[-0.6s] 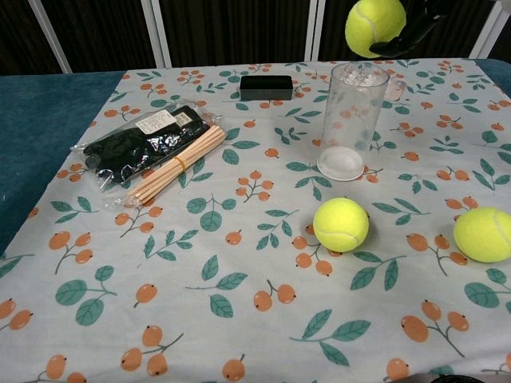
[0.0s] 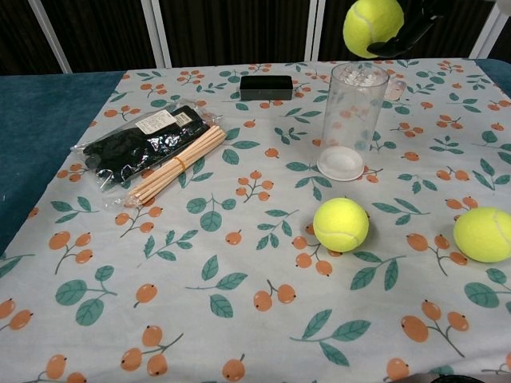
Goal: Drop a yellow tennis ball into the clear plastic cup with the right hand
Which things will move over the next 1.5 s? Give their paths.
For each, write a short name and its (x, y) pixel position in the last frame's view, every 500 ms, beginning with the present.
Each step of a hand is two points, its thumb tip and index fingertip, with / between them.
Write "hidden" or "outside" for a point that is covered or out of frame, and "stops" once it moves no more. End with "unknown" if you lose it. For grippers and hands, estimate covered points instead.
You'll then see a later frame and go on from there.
yellow tennis ball: (374, 27) (372, 31) (356, 103) (346, 149)
right black robot hand: (369, 49)/(370, 15) (368, 53)/(369, 18) (367, 81)/(351, 17) (395, 54)/(371, 5)

